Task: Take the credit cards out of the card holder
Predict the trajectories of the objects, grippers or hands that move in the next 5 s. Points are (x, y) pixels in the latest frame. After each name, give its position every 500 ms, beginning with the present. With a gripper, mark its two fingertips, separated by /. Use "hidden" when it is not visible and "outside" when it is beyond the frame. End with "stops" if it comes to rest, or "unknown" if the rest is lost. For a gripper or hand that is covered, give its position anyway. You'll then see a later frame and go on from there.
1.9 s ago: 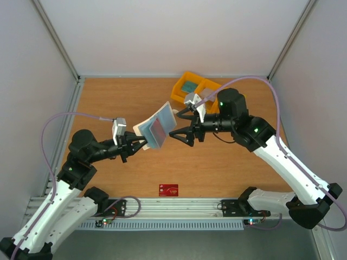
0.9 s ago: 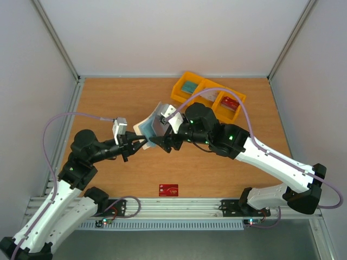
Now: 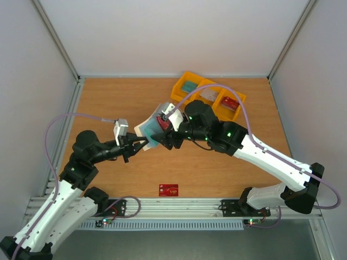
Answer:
card holder with clear sleeves: (154, 126) (155, 128) (156, 128) (157, 129) (156, 135) (156, 133) (156, 136) (157, 138) stops
teal credit card: (151, 133) (152, 133) (152, 133) (154, 133) (153, 139) (153, 139) (154, 141) (155, 144) (156, 145) (159, 144) (158, 144)
robot's left gripper: (149, 137)/(149, 137) (149, 137)/(150, 137) (150, 137)/(151, 139) (150, 136)/(153, 147) (150, 138)/(151, 139) (149, 138)/(150, 138) (151, 141)/(151, 141) (153, 143)/(153, 143) stops
robot's right gripper: (154, 139)/(158, 120) (156, 132)/(157, 127) (160, 128)/(160, 128) (162, 128)/(163, 128) (162, 136)/(162, 135) (180, 124)/(184, 114) (162, 141)/(162, 135) (161, 142)/(160, 141) (159, 144)/(159, 144) (162, 142)/(162, 142) (163, 143)/(163, 143)

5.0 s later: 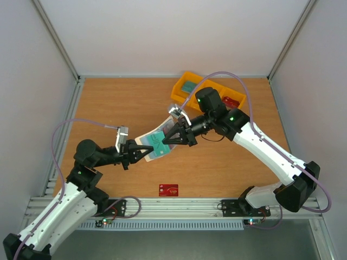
card holder with clear sleeves: (157, 139) (158, 139) (157, 139) (158, 139) (159, 141) (159, 141) (159, 140) (159, 140) (154, 139) (146, 136) (138, 134)
teal credit card: (158, 144) (159, 144) (159, 144) (160, 144) (161, 145) (163, 144) (166, 142) (163, 142) (169, 130) (179, 111) (190, 92)
robot's left gripper: (152, 145)/(152, 145) (153, 145)/(153, 146) (153, 145)/(153, 145) (153, 145)/(153, 146) (153, 146)/(153, 146) (153, 146)/(153, 146) (153, 145)/(153, 145) (153, 145)/(153, 145) (153, 145)/(153, 145) (152, 144)/(152, 144) (142, 137)/(142, 138)
robot's right gripper: (163, 143)/(163, 143) (165, 143)/(165, 142) (167, 143)/(166, 139) (167, 142)/(167, 142) (168, 142)/(168, 142) (170, 142)/(170, 142) (173, 139)/(173, 139) (169, 141)/(169, 139) (168, 141)/(167, 140) (173, 138)/(173, 138) (188, 101)/(188, 101)

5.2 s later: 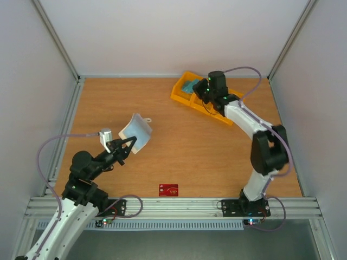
card holder with clear sleeves: (136, 133) (131, 133) (130, 133) (129, 133) (129, 133) (141, 136) (149, 135) (147, 128) (149, 130) stops
robot's left gripper: (134, 136)/(134, 136) (128, 136)/(128, 136) (128, 136)/(128, 136) (128, 136)/(128, 136) (128, 136)/(128, 136) (138, 140)/(138, 140) (141, 146)/(141, 146) (140, 134)/(140, 134) (140, 136)/(140, 137) (140, 140)/(140, 141) (141, 139)/(141, 140)
robot's right gripper: (193, 86)/(193, 86) (190, 77)/(190, 77) (191, 80)/(191, 80) (192, 80)/(192, 82) (190, 74)/(191, 81) (163, 42)/(168, 41) (187, 131)/(179, 112) (186, 134)/(187, 118) (173, 125)/(173, 118) (169, 128)/(169, 120) (159, 143)/(158, 132)

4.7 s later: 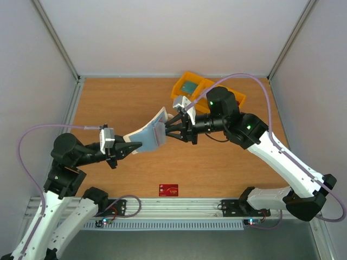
card holder with clear sleeves: (149, 133) (148, 131) (148, 132) (151, 136) (155, 145) (153, 150) (154, 153) (155, 153) (157, 150) (155, 145) (149, 134)
robot's left gripper: (140, 140)/(141, 140) (141, 139)/(141, 139) (141, 136)/(141, 136) (143, 145)/(143, 145) (145, 151)/(145, 152) (145, 154)/(145, 154) (147, 155)/(147, 156) (147, 154)/(147, 154) (146, 147)/(147, 165) (145, 139)/(149, 150) (146, 142)/(146, 142)
robot's right gripper: (164, 134)/(163, 127) (156, 146)/(154, 137) (147, 145)/(146, 133) (160, 151)/(157, 130) (166, 150)/(160, 126) (164, 151)/(154, 124) (156, 150)/(151, 141) (154, 158)/(149, 149) (154, 152)/(154, 151) (146, 139)/(145, 138) (151, 137)/(151, 122)

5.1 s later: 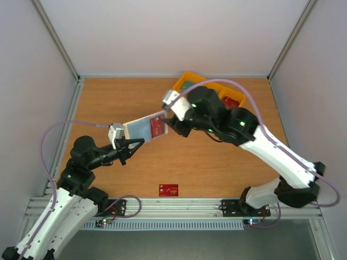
card holder with clear sleeves: (146, 127) (138, 124) (134, 124) (144, 131) (150, 135) (151, 140) (151, 144) (150, 145) (151, 147) (151, 149) (151, 151)
robot's left gripper: (143, 138)/(143, 138) (137, 135)/(138, 136) (140, 135)/(140, 135) (143, 140)/(144, 140) (147, 147)/(147, 148) (143, 151)/(143, 151) (142, 156)/(142, 156) (143, 156)/(143, 157) (144, 159)/(144, 159) stops
robot's right gripper: (164, 122)/(167, 108) (145, 128)/(149, 119) (143, 128)/(149, 119) (157, 129)/(164, 111) (168, 148)/(166, 119) (172, 166)/(156, 143) (164, 155)/(153, 149) (163, 151)/(153, 147) (159, 159)/(149, 158) (158, 163)/(150, 162) (163, 153)/(159, 152)

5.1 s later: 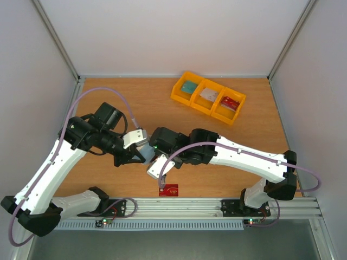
robot's left gripper: (143, 160)/(143, 160) (143, 161)/(143, 161) (144, 161)/(144, 161) (146, 163)/(146, 163) (147, 163)/(147, 164) (147, 164)/(147, 164) stops
robot's right gripper: (162, 154)/(159, 153) (159, 157)/(156, 157) (158, 159)/(158, 159) (157, 160)/(157, 160) (158, 160)/(157, 160) (158, 161)/(156, 160) (156, 163)/(156, 163) (158, 164)/(158, 164) (159, 162)/(157, 160) (157, 165)/(156, 164) (156, 166)/(156, 166)

